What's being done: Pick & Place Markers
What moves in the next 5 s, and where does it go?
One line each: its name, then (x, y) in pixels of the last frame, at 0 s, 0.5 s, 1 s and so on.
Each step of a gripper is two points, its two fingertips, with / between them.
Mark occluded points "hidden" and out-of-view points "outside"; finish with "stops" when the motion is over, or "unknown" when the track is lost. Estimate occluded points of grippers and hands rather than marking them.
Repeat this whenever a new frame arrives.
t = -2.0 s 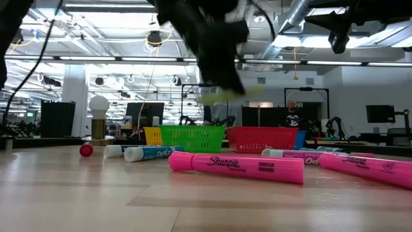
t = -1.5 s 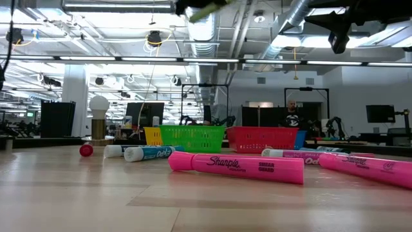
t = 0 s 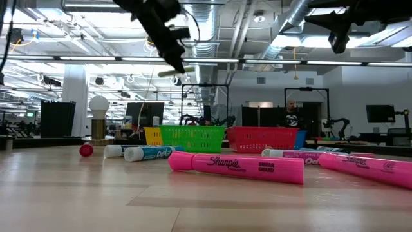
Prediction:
yellow highlighter: (176, 72) (176, 99) (177, 121) hidden hidden hidden hidden hidden hidden hidden hidden
robot's left gripper: (182, 72)/(183, 73) (184, 105)/(185, 107) (181, 126)/(181, 127) (178, 128)/(178, 128) (170, 137)/(170, 138) (172, 136)/(173, 137) (179, 113)/(180, 115) (196, 41)/(199, 33) outside (229, 13)/outside (242, 69)/(240, 50)

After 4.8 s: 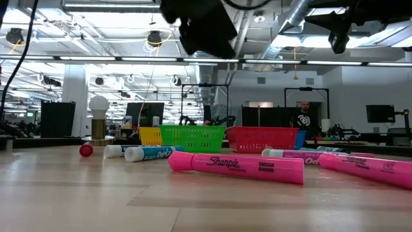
pink Sharpie highlighter: (236, 167) (236, 167) (236, 167) (236, 167) (236, 152) (231, 68) (197, 7) (179, 6) (180, 30) (178, 73) (176, 102)
robot's left gripper: (233, 57)/(231, 38) (242, 99)/(238, 83) (246, 127)/(241, 117) (240, 167)/(229, 168) (238, 176)/(234, 177) (240, 69)/(238, 66) outside (188, 0)/outside (184, 31)/(185, 32) (182, 73)/(182, 75) (178, 104)/(178, 105)

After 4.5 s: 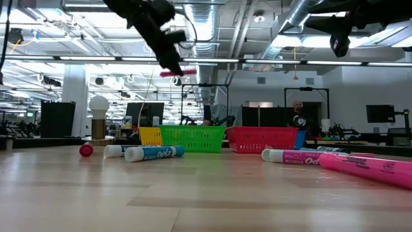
pink Sharpie highlighter: (178, 73) (176, 102) (163, 118) (160, 124) (159, 128) (158, 130) hidden hidden hidden hidden hidden
robot's left gripper: (182, 73)/(182, 75) (178, 104)/(178, 105) (166, 124)/(165, 125) (171, 124)/(171, 125) (170, 130)/(169, 131) (170, 132)/(170, 133) (171, 122)/(172, 124) (186, 62)/(188, 60) (197, 35)/(200, 24) (195, 28)/(199, 15) (174, 70)/(178, 63)
robot's right gripper: (306, 14)/(304, 25) (306, 14)/(304, 25) (306, 14)/(304, 25) (306, 14)/(304, 25) (306, 13)/(304, 24) (306, 13)/(304, 24) (306, 10)/(304, 21) (306, 10)/(304, 21) (307, 9)/(304, 21) (312, 2)/(308, 15) outside

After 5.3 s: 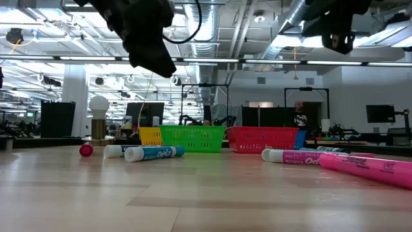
teal highlighter: (321, 153) (321, 153) (321, 153) (321, 153) (321, 153) (320, 151) (298, 121) (248, 57) (209, 20) (195, 15) (181, 10)
robot's left gripper: (172, 78)/(174, 72) (171, 45)/(171, 37) (146, 38)/(144, 30) (144, 45)/(142, 37) (145, 43)/(143, 36) (146, 41)/(144, 33) (146, 41)/(144, 33) (148, 35)/(147, 23) (160, 10)/outside (177, 16)/outside (183, 16)/outside
robot's right gripper: (303, 21)/(303, 34) (307, 66)/(314, 74) (316, 101)/(327, 107) (312, 131)/(329, 134) (311, 148)/(328, 150) (319, 164)/(329, 164) (302, 133)/(308, 134) (238, 48)/(241, 53) (198, 17)/(199, 23) (177, 4)/(178, 12) (178, 3)/(179, 10)

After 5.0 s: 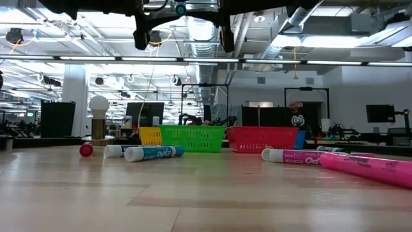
teal highlighter: (181, 10) (181, 10) (181, 12) (182, 15) (179, 29) (175, 49) (171, 72) (172, 103) hidden hidden hidden
robot's left gripper: (183, 16)/outside (186, 15)/outside (189, 9)/(189, 1) (189, 9)/(189, 2) (186, 33)/(187, 26) (182, 48)/(183, 44) (178, 74)/(179, 73) (178, 105)/(179, 106) (174, 127)/(174, 128) (173, 130)/(173, 131) (173, 131)/(173, 132)
robot's right gripper: (178, 3)/(179, 10) (178, 3)/(179, 10) (178, 2)/(179, 10) (178, 2)/(180, 15) (196, 17)/(200, 36) (260, 31)/(258, 44) (260, 25)/(259, 36) (259, 36)/(260, 46) stops

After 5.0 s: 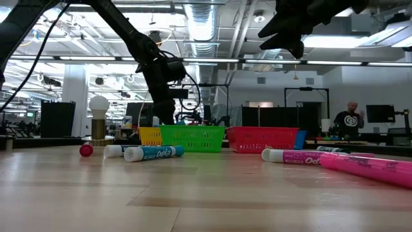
robot's left gripper: (173, 131)/(173, 132) (173, 131)/(173, 132) (177, 104)/(178, 105) (174, 47)/(177, 42) (162, 28)/(164, 18) (149, 38)/(150, 30) (137, 45)/(138, 37) (137, 42)/(136, 35) (135, 35)/(133, 28) stops
robot's right gripper: (259, 37)/(260, 47) (259, 37)/(260, 47) (261, 37)/(262, 48) (283, 13)/(278, 28) outside outside (317, 10)/(338, 33) (324, 62)/(348, 76) (349, 108)/(376, 115) (347, 126)/(374, 131) (351, 162)/(378, 165)

